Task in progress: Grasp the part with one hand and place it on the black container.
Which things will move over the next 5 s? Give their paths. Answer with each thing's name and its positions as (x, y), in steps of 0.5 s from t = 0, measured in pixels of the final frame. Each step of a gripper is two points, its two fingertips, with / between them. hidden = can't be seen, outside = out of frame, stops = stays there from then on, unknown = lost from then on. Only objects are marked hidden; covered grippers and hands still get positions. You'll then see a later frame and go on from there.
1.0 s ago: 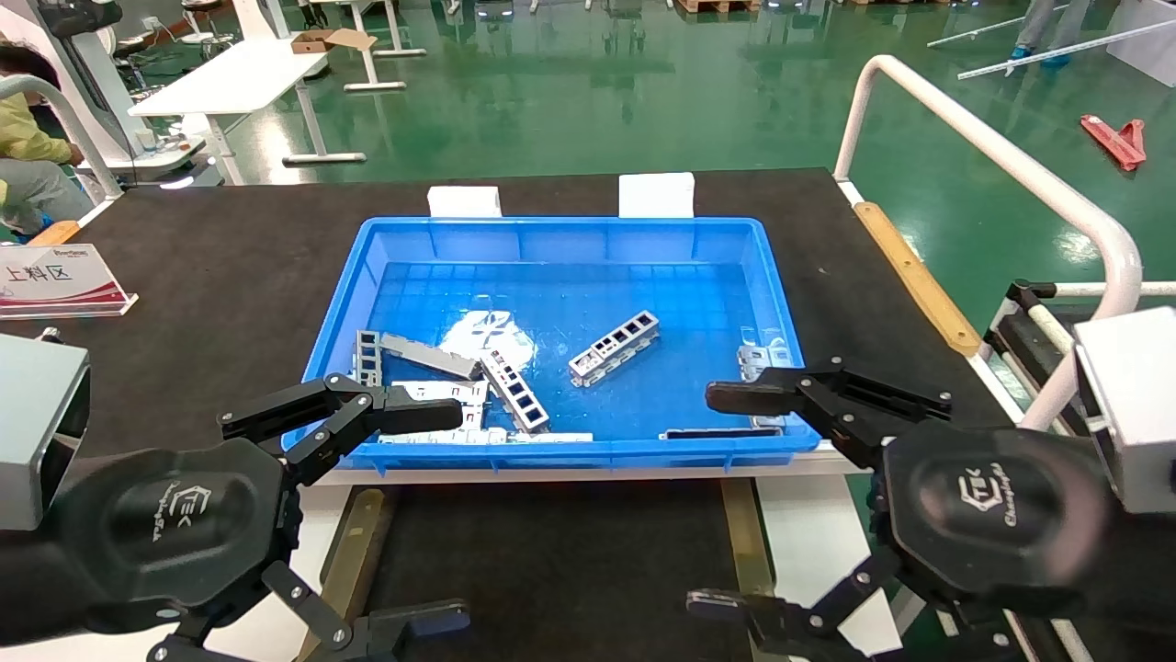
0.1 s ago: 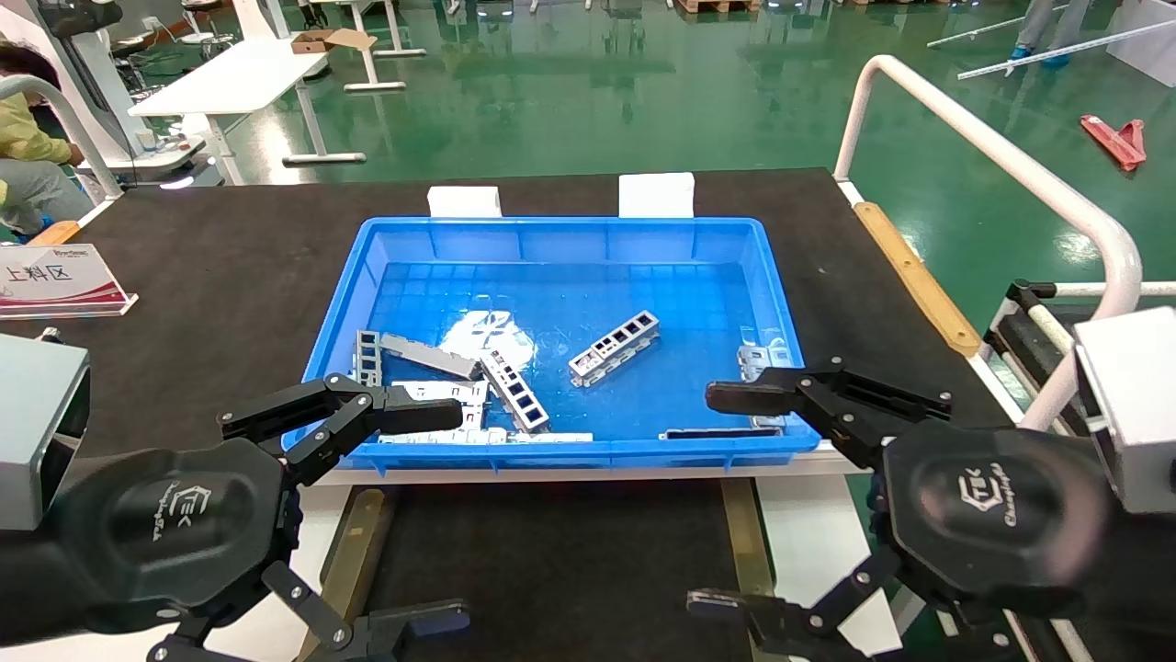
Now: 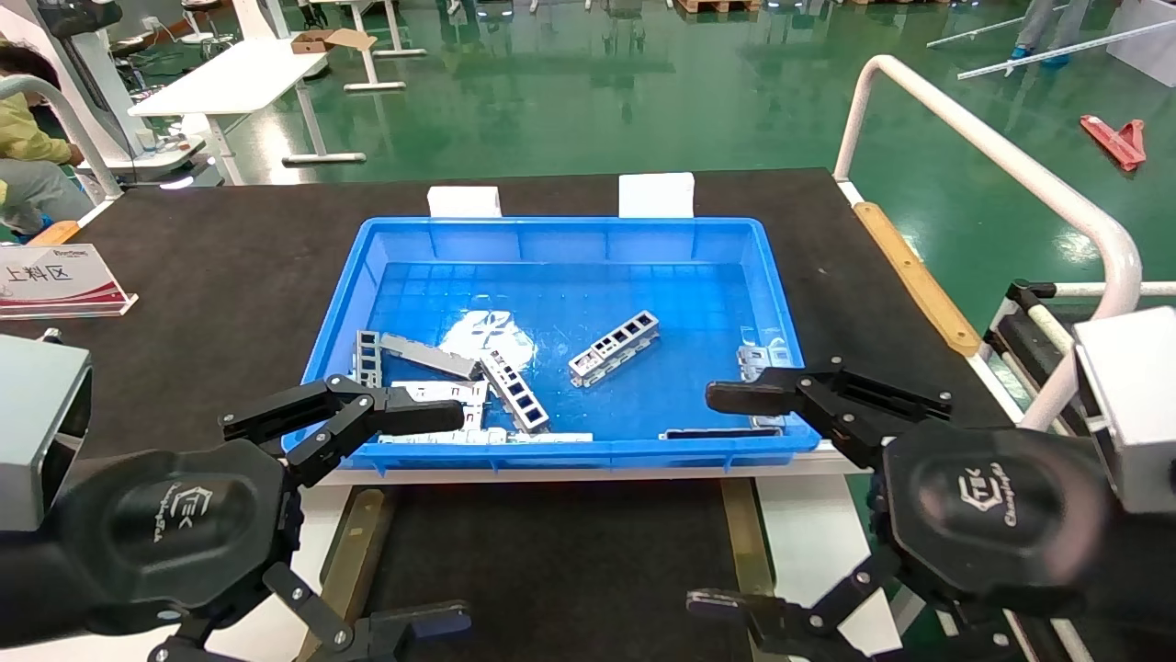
perforated gray metal bracket: (614, 348) (614, 348) (614, 348) (614, 348) (614, 348) (614, 348) (614, 348) (615, 340) (620, 270) (664, 307) (640, 463)
robot's left gripper: (440, 596)/(438, 434) (500, 533)/(484, 403) (583, 420)/(553, 335) (625, 358)/(589, 296) (615, 369)/(577, 313) (611, 379)/(573, 327) (603, 380)/(571, 340) (601, 358)/(584, 339) (608, 293)/(599, 284) (627, 324)/(619, 310) (590, 474)/(584, 456)
robot's right gripper: (706, 603)/(706, 394) (706, 603)/(706, 394) (706, 603)/(706, 394) (706, 603)/(706, 394) (706, 603)/(706, 394) (704, 601)/(705, 395) (689, 576)/(692, 410) (670, 527)/(673, 444) (665, 494)/(666, 473) stops

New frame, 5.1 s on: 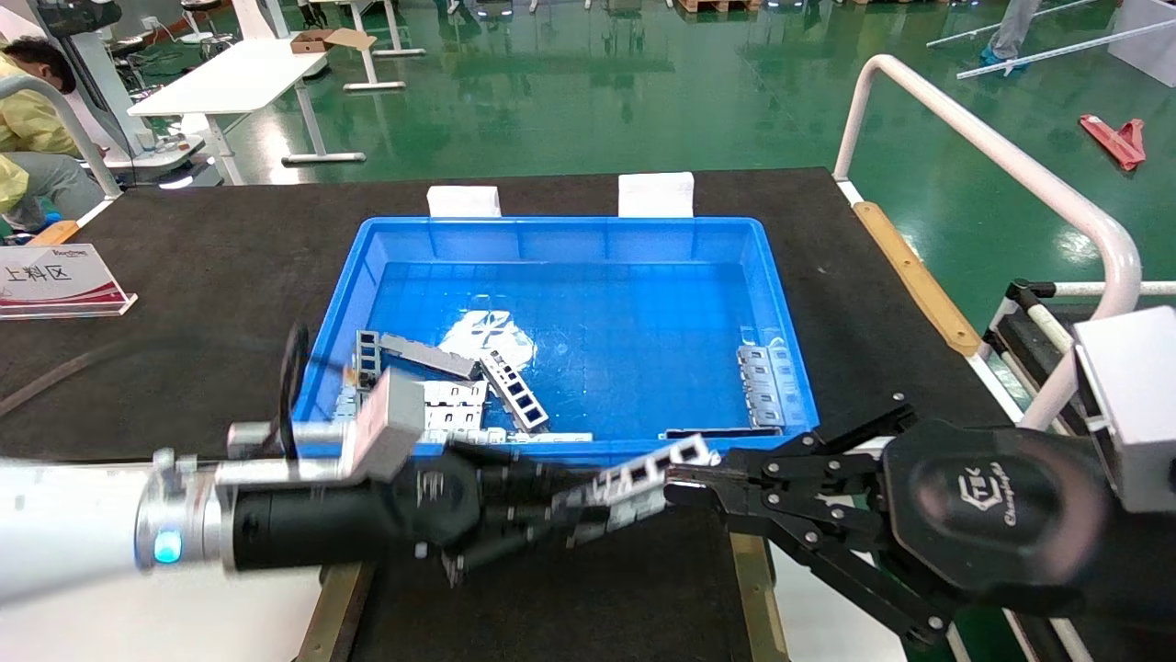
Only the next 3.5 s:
perforated gray metal bracket: (636, 485) (609, 544) (587, 572) (569, 555) (566, 545) (572, 540) (582, 542) (582, 542)
robot's left gripper: (586, 498)/(580, 481) (570, 598)/(561, 584) (564, 597)/(553, 590) (558, 575)/(547, 574) (561, 557)/(550, 559) (570, 558)/(559, 560) (580, 557)/(561, 558) (596, 577)/(556, 562)
robot's right gripper: (665, 489)/(666, 478) (665, 489)/(666, 478) (665, 489)/(666, 478) (665, 489)/(666, 478) (665, 489)/(666, 478) (665, 489)/(666, 478) (666, 504)/(668, 464) (676, 548)/(680, 429)

